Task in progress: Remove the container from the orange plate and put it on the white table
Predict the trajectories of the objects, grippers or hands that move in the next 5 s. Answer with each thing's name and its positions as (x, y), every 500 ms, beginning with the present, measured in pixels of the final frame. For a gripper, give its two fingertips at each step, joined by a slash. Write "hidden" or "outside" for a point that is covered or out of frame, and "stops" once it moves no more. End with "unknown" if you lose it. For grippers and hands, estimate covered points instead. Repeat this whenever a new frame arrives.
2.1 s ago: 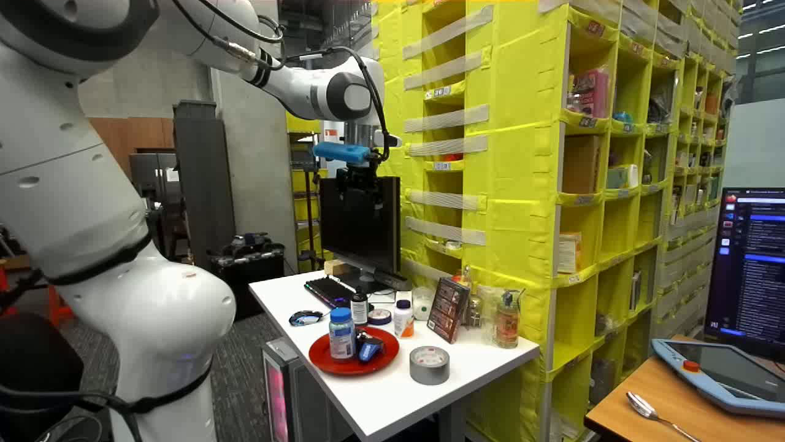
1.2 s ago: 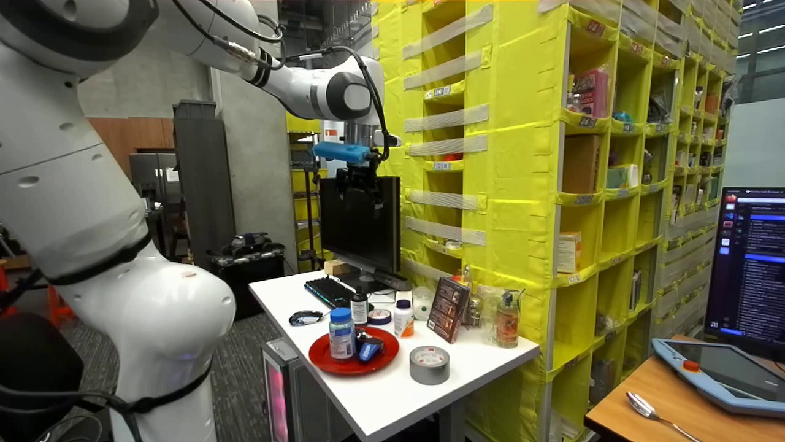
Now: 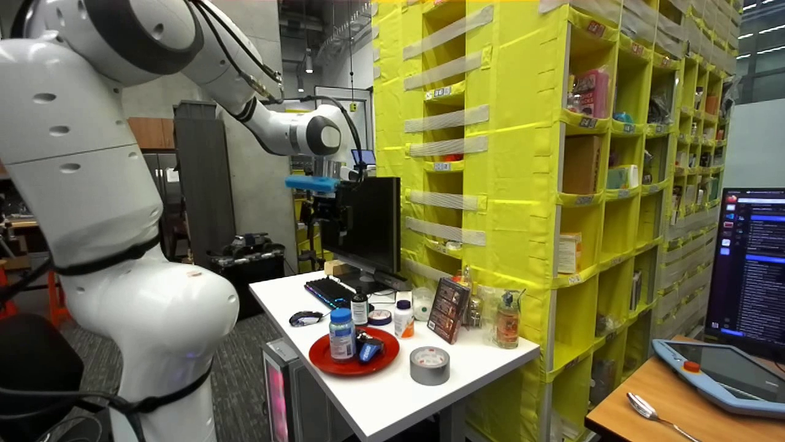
gripper: (338, 246)/(312, 241) (333, 286)/(307, 281) (338, 307)/(311, 302) (341, 307)/(314, 303) (337, 316)/(310, 312) (347, 317)/(321, 312) (352, 303)/(325, 299) (345, 311)/(318, 307) (344, 322)/(317, 318) (339, 329)/(315, 326) (332, 330)/(321, 329)

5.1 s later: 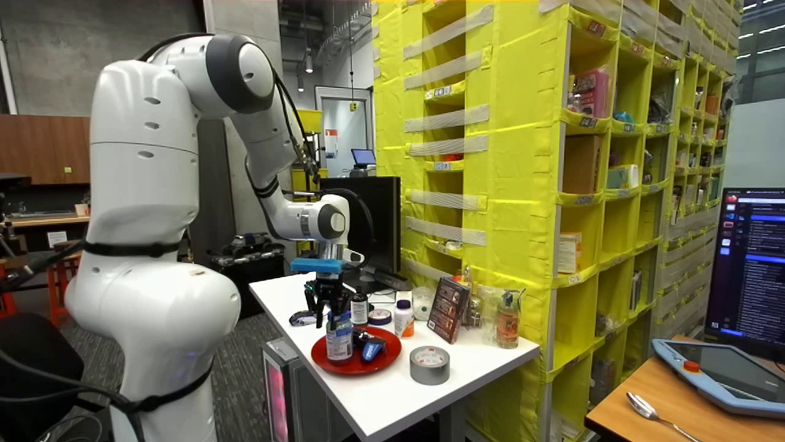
bottle with blue cap: (340, 336) (340, 336) (340, 336) (340, 335) (340, 335) (340, 335) (340, 335) (341, 335) (345, 311) (338, 291) (318, 297)
gripper: (333, 330)/(320, 328) (340, 327)/(314, 324) (347, 324)/(318, 321) (350, 313)/(322, 311) (349, 312)/(321, 311) (353, 316)/(325, 314) (351, 321)/(326, 320) (347, 323)/(328, 322) (354, 301)/(334, 304) (344, 264)/(325, 269) (320, 275)/(300, 279)

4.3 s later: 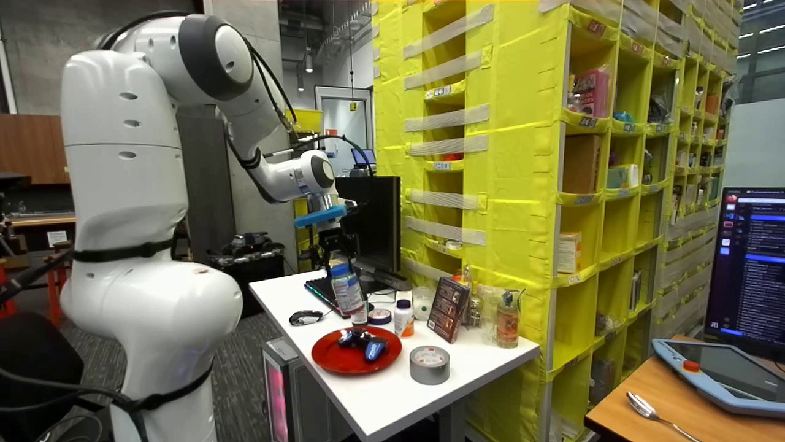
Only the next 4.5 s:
bottle with blue cap: (347, 289) (327, 294) (307, 300) (306, 309) (313, 310) (320, 306) (317, 314) stops
gripper: (352, 275)/(333, 279) (330, 267)/(310, 271) (314, 284)/(294, 288) (313, 295)/(294, 298) (323, 295)/(304, 297) (329, 291)/(310, 293) (326, 299)/(308, 300) (325, 304)/(305, 304) (329, 292)/(303, 292) (330, 279)/(305, 275)

